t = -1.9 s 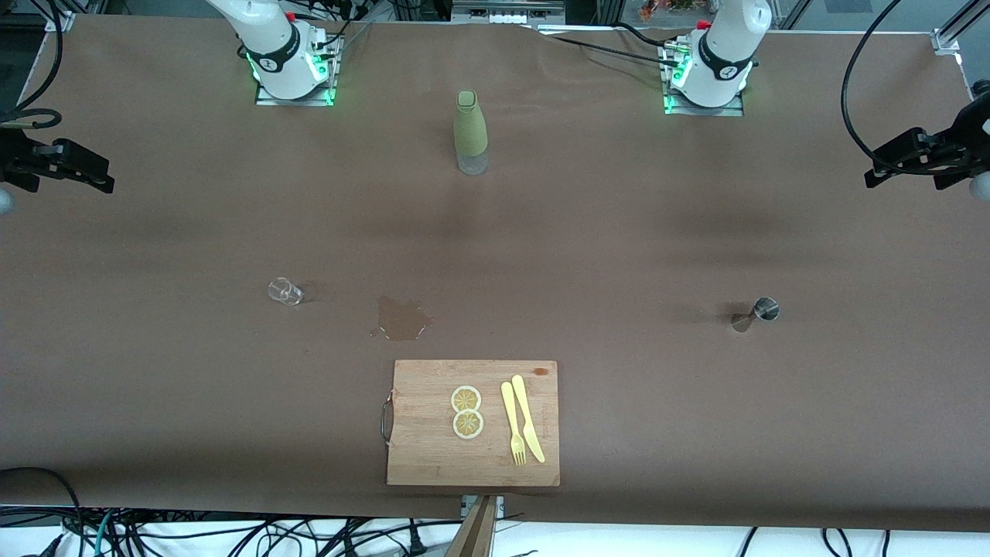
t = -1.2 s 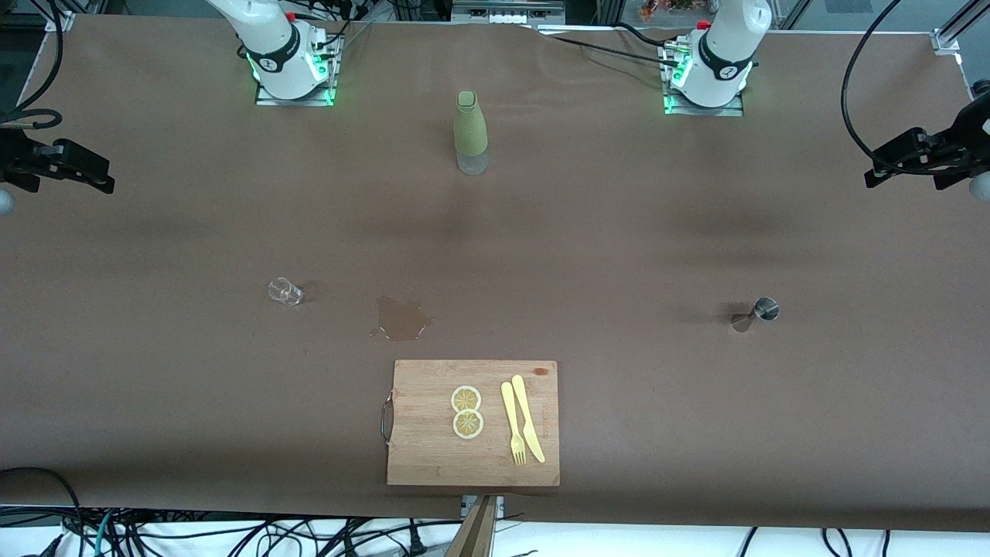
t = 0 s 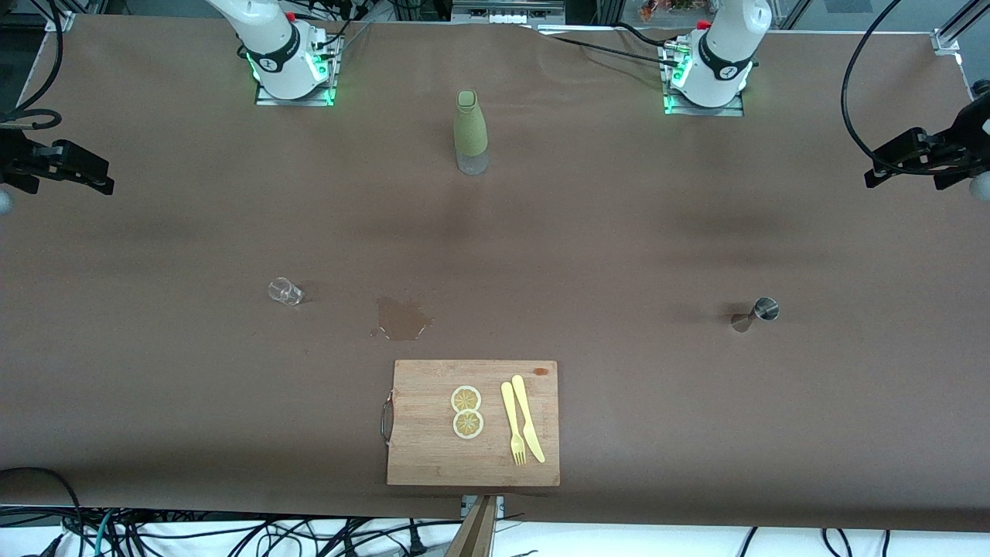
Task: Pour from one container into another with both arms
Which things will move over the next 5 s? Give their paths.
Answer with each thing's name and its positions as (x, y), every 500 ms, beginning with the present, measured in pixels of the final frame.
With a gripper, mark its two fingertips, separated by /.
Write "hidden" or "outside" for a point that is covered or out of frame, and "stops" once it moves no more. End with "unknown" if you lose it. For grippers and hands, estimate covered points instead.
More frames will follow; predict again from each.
robot's right gripper: (38, 187)/(107, 188) (38, 187)/(107, 188) (38, 187)/(107, 188) (22, 185)/(91, 189) (15, 194)/(83, 199) (14, 195)/(83, 200) (26, 212)/(93, 216) (27, 212)/(94, 216) (42, 226)/(106, 230) (66, 239)/(126, 242) (90, 261)/(147, 250)

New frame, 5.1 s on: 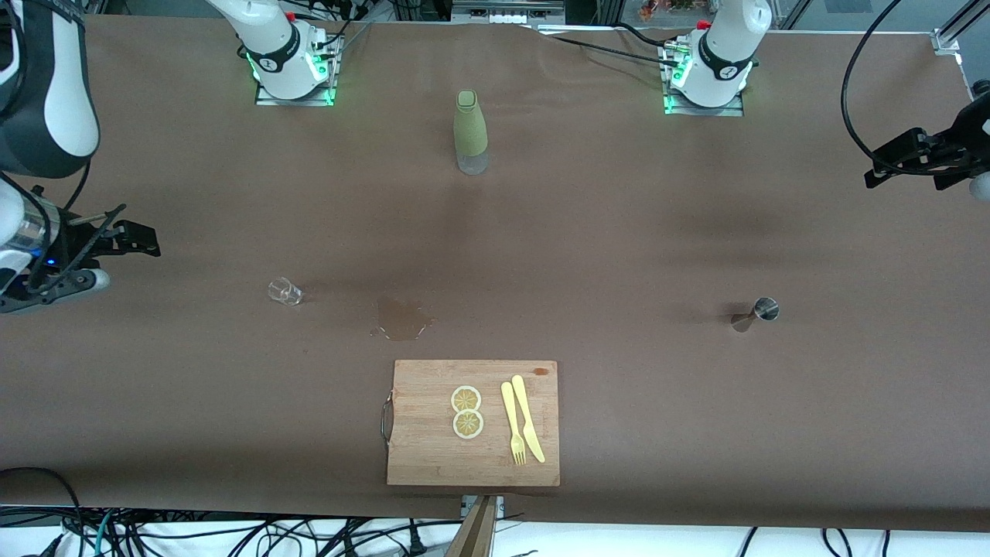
robot's left gripper: (870, 178)/(934, 179) (868, 178)/(932, 179) (864, 181)/(926, 184) (841, 222)/(897, 223) (838, 248)/(889, 248) (844, 263)/(881, 281) (832, 286)/(859, 319) (793, 296)/(810, 335) (766, 294)/(780, 334) (748, 297)/(760, 337) (741, 300)/(751, 336)
robot's right gripper: (100, 268)/(155, 252) (138, 293)/(177, 259) (186, 308)/(207, 269) (205, 314)/(224, 274) (235, 322)/(248, 281) (257, 321)/(265, 280) (265, 315)/(270, 275) (274, 312)/(278, 272) (283, 307)/(287, 268) (289, 307)/(293, 268) (292, 308)/(295, 268)

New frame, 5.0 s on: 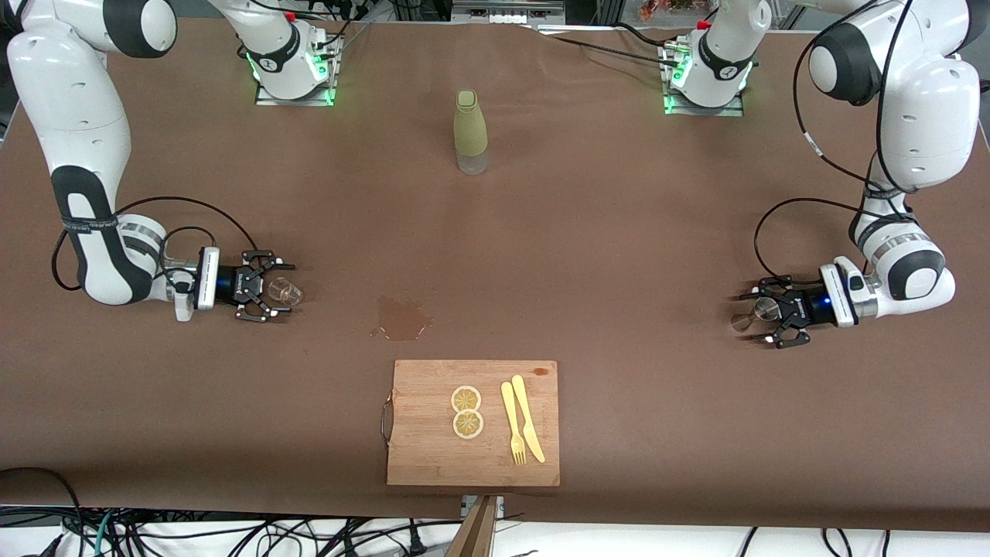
small clear glass: (285, 291) (285, 291) (285, 291) (285, 291) (285, 291) (285, 291) (284, 292) (286, 297) (298, 309) (311, 322) (336, 327)
metal jigger: (756, 314) (756, 314) (756, 314) (758, 314) (740, 315) (684, 319) (600, 320) (510, 319) (470, 319) (431, 320) (411, 316)
robot's left gripper: (741, 300)/(752, 337) (740, 301)/(749, 334) (743, 305)/(750, 330) (745, 313)/(747, 322) (756, 318)/(759, 327) (708, 321)/(709, 331) (583, 319)/(583, 329) (506, 316)/(507, 326) (455, 313)/(457, 322) (429, 314)/(432, 324) (418, 310)/(421, 319)
robot's right gripper: (292, 308)/(295, 268) (296, 309)/(299, 269) (301, 310)/(305, 271) (305, 306)/(308, 277) (307, 306)/(310, 281) (308, 306)/(311, 282) (309, 302)/(311, 288) (312, 305)/(313, 293) (341, 309)/(341, 297) (343, 328)/(343, 316) (368, 328)/(368, 317)

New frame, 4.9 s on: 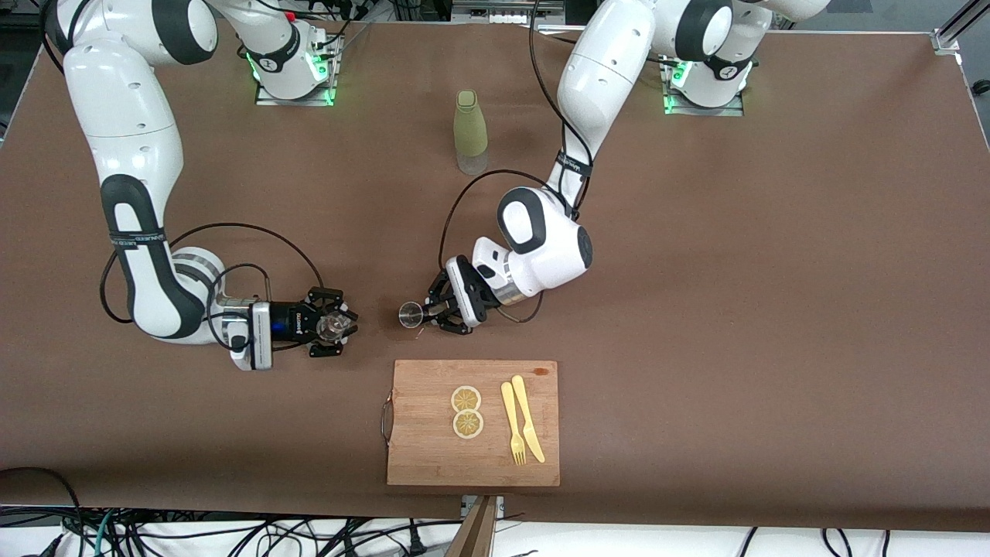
small clear glass: (333, 326) (349, 328) (381, 314) (385, 308) (389, 303) (393, 298) stops
robot's right gripper: (364, 327)/(364, 316) (377, 327)/(377, 316) (408, 308)/(408, 298) (411, 301)/(411, 291) (418, 294)/(418, 284) (417, 289)/(418, 279) stops

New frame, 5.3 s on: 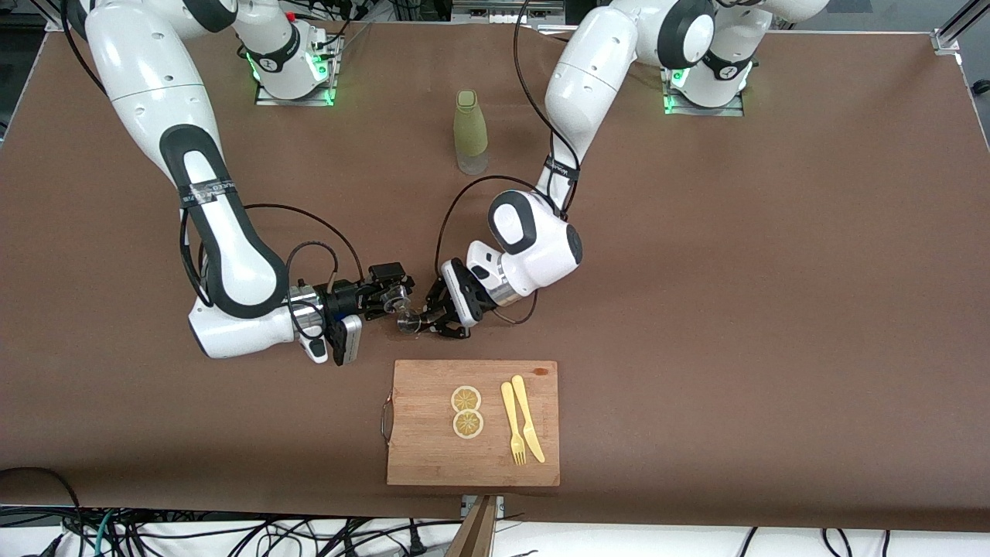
small clear glass: (396, 297) (396, 297) (394, 299) (376, 306) (335, 312) (287, 309) (281, 306) (275, 302) (270, 300) stops
metal jigger: (408, 323) (408, 323) (408, 323) (421, 330) (472, 334) (585, 308) (655, 297) (725, 286) (772, 272) (771, 258) (772, 257)
robot's left gripper: (418, 320)/(421, 329) (418, 320)/(421, 329) (418, 320)/(421, 329) (418, 320)/(421, 329) (477, 338)/(478, 349) (585, 302)/(583, 312) (710, 310)/(709, 319) (761, 310)/(762, 319) (764, 265)/(761, 274) (761, 256)/(758, 264) (770, 251)/(763, 273)
robot's right gripper: (416, 285)/(419, 278) (416, 285)/(419, 278) (416, 287)/(418, 278) (404, 296)/(405, 286) (357, 311)/(357, 299) (314, 308)/(312, 296) (301, 308)/(300, 296) (297, 306)/(296, 292) (294, 310)/(292, 286) (261, 314)/(258, 274) (198, 316)/(198, 274)

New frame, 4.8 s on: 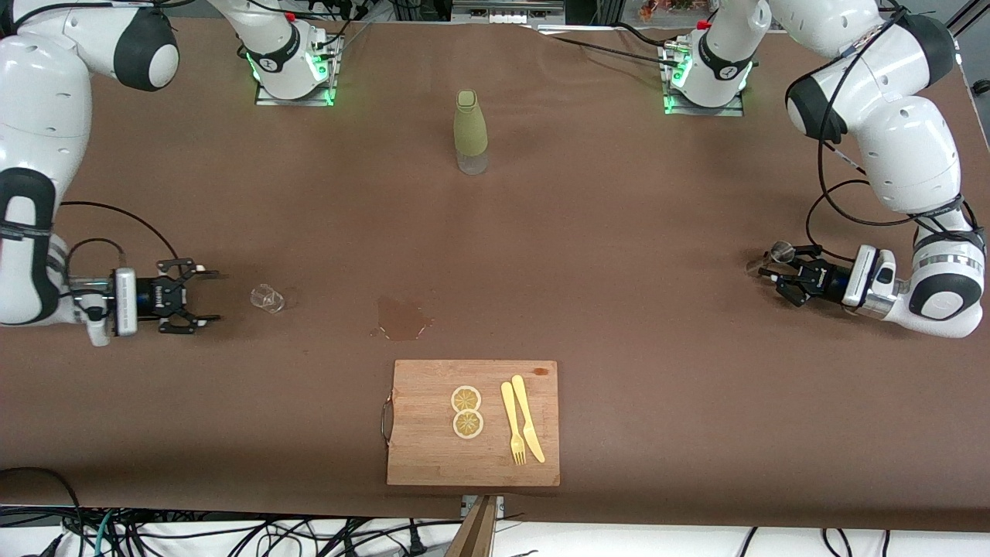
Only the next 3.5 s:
robot's left gripper: (764, 254)/(759, 268) (794, 256)/(785, 293) (889, 297)/(896, 337) outside outside (983, 220)/outside (906, 203)/(976, 227) (877, 193)/(941, 197)
robot's right gripper: (221, 315)/(220, 274) (160, 315)/(165, 275) (120, 278)/(145, 251) (134, 226)/(181, 222) (112, 190)/(166, 193) (17, 184)/(83, 187) (23, 173)/(91, 173) (35, 176)/(102, 177)

